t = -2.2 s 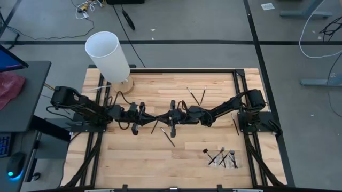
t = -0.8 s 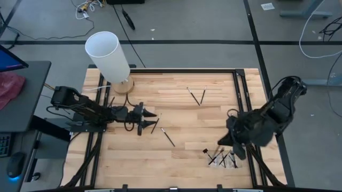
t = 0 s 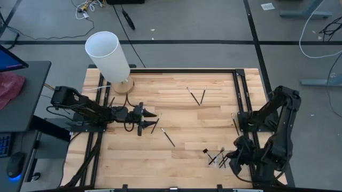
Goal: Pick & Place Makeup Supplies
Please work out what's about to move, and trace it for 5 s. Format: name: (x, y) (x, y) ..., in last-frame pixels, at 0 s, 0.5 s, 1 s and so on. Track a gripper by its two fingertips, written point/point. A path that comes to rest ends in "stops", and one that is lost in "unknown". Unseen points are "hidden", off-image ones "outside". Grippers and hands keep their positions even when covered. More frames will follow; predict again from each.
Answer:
black makeup brush: (226, 161) (219, 156) stops
robot's left gripper: (157, 116)/(157, 122) (157, 116)/(157, 122) (157, 116)/(157, 122) (157, 116)/(157, 122) (157, 116)/(157, 122) (157, 116)/(157, 122) (153, 116)/(155, 121) (152, 119)/(154, 123) (147, 116)/(151, 120) (153, 119)/(156, 123) (158, 119)/(162, 124)
robot's right gripper: (227, 155)/(227, 155) (220, 151)/(220, 151) (215, 151)/(215, 151) (213, 152)/(215, 150) (211, 146)/(214, 143) (184, 129)/(186, 125) (166, 116)/(170, 110) (167, 111)/(170, 103) (172, 123)/(175, 115) (167, 125)/(170, 117) (167, 127)/(170, 118)

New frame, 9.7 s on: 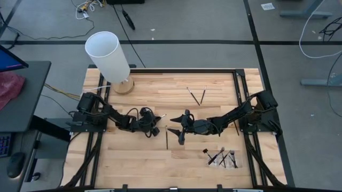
thin black makeup brush: (157, 121) (156, 121) (160, 120) (164, 122) (165, 124) (168, 123) (193, 125) (214, 137) (233, 151) (240, 157) (237, 158)
robot's left gripper: (158, 119)/(158, 120) (159, 120)/(159, 121) (164, 117)/(164, 117) (168, 123)/(168, 123) (168, 124)/(168, 124) (168, 122)/(168, 125) (166, 121)/(167, 128) stops
robot's right gripper: (168, 129)/(170, 120) (171, 129)/(173, 120) (172, 131)/(174, 122) (168, 126)/(170, 117) (168, 125)/(169, 121) (169, 124)/(170, 124) (191, 123)/(192, 122) (228, 148)/(228, 148) (241, 153)/(242, 153) (241, 155)/(241, 154) (235, 152)/(238, 149)

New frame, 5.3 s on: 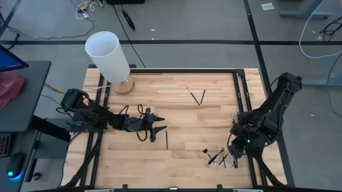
robot's right gripper: (229, 148)/(232, 143) (218, 130)/(222, 125) (222, 119)/(228, 115) (232, 117)/(234, 115) (235, 119)/(235, 119) (234, 120)/(234, 120) (238, 125)/(238, 125) (228, 125)/(228, 125) (236, 120)/(236, 120) (234, 118)/(234, 118) (237, 115)/(237, 115)

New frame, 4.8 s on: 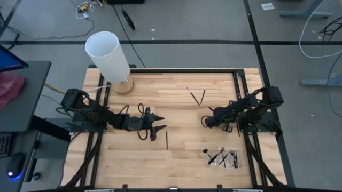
robot's right gripper: (235, 115)/(235, 115) (237, 117)/(237, 117) (230, 120)/(230, 120) (239, 127)/(239, 127) (238, 130)/(238, 130) (227, 128)/(227, 128) (237, 125)/(237, 125) (239, 127)/(239, 127) (229, 125)/(229, 125) (220, 120)/(220, 119) (203, 109)/(211, 106)

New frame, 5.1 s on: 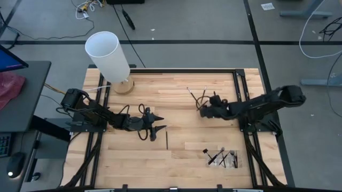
robot's right gripper: (202, 105)/(210, 102) (200, 100)/(207, 98) (199, 102)/(204, 99) (200, 108)/(204, 105) (205, 112)/(208, 109) (209, 117)/(210, 115) (209, 120)/(211, 118) (202, 115)/(205, 112) (200, 114)/(202, 110) (198, 115)/(200, 112) (200, 114)/(200, 114)

